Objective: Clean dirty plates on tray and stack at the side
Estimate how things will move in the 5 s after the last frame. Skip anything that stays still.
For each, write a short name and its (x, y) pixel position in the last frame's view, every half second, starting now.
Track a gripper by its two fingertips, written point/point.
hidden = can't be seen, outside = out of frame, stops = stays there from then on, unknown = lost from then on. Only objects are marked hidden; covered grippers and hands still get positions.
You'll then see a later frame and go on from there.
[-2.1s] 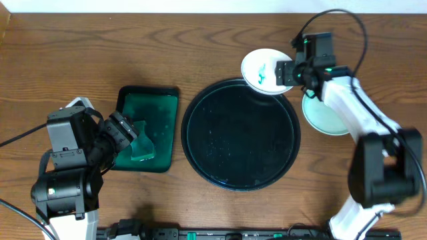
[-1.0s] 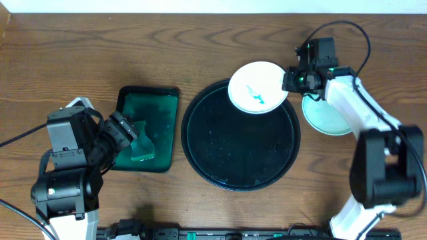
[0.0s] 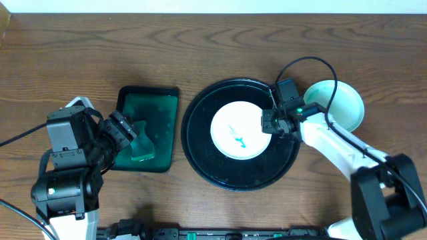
green sponge: (140, 141) (140, 141) (140, 141) (143, 139) (142, 136) (146, 137) (148, 129) (176, 117) (223, 117) (230, 126) (238, 127)
robot's left gripper: (105, 128)/(128, 112) (120, 138)/(141, 127) (140, 140)/(144, 138) (143, 136)/(144, 135) (140, 137)/(142, 136) (150, 135)/(152, 134) (148, 135)/(149, 134) (173, 104)/(174, 103) (238, 115)/(239, 114) (222, 124)/(223, 124) (252, 122)/(254, 122)
robot's right gripper: (267, 122)/(273, 122) (271, 101)/(277, 99) (269, 111)/(275, 109) (277, 109)/(285, 107) (268, 124)/(268, 123) (269, 123)/(269, 123) (268, 123)/(268, 123) (269, 125)/(269, 125) stops

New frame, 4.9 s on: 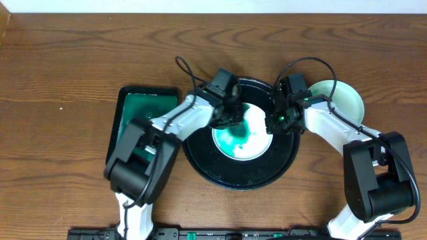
white plate: (242, 131) (242, 131) (242, 131) (242, 131) (242, 131) (242, 131) (242, 131) (238, 126) (197, 93) (160, 91) (146, 89)
green sponge: (236, 125) (246, 136) (224, 133) (241, 129) (231, 126) (214, 123) (154, 125) (140, 137) stops
robot's left gripper: (243, 120)/(244, 120) (254, 136)/(255, 136) (223, 128)/(225, 128) (249, 123)/(250, 122) (251, 139)/(253, 139) (214, 120)/(216, 120) (143, 108)/(144, 107) (130, 131)/(145, 123) (117, 120)/(138, 106) (114, 127)/(137, 112) (114, 128)/(137, 113)
robot's right gripper: (268, 127)/(268, 127) (268, 127)/(268, 127) (268, 127)/(268, 127) (268, 127)/(268, 127) (268, 127)/(268, 127) (268, 127)/(268, 127) (268, 123)/(268, 123) (265, 121)/(265, 121) (228, 71)/(228, 71) (172, 72)/(172, 72) (166, 71)/(166, 71)

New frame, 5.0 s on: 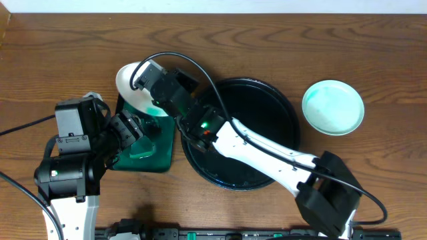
white plate: (146, 89) (146, 85) (146, 81) (147, 76) (156, 82) (186, 67) (318, 69) (337, 103) (333, 107) stops
robot's right gripper: (166, 71)/(166, 71) (171, 58)/(171, 58) (166, 63)/(166, 63) (170, 59)/(170, 59) (171, 63)/(171, 63) (220, 52)/(220, 52) (355, 79)/(355, 79) (361, 109)/(368, 116) (324, 82)/(337, 84) (240, 111)/(268, 95) (292, 117)/(329, 95)

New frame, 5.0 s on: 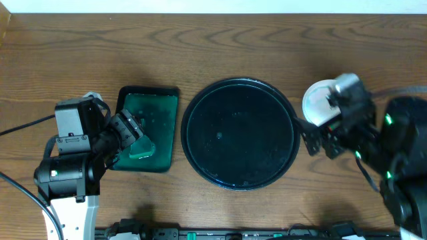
robot's left gripper: (114, 128)/(137, 113) (114, 128)/(137, 113) (113, 128)/(137, 113) (113, 128)/(137, 113) (113, 128)/(137, 113) (97, 113)/(128, 108) (109, 130)/(140, 130) (120, 134)/(148, 134) stops
robot's right gripper: (292, 117)/(329, 95) (298, 136)/(335, 121) (293, 143)/(328, 131) stops

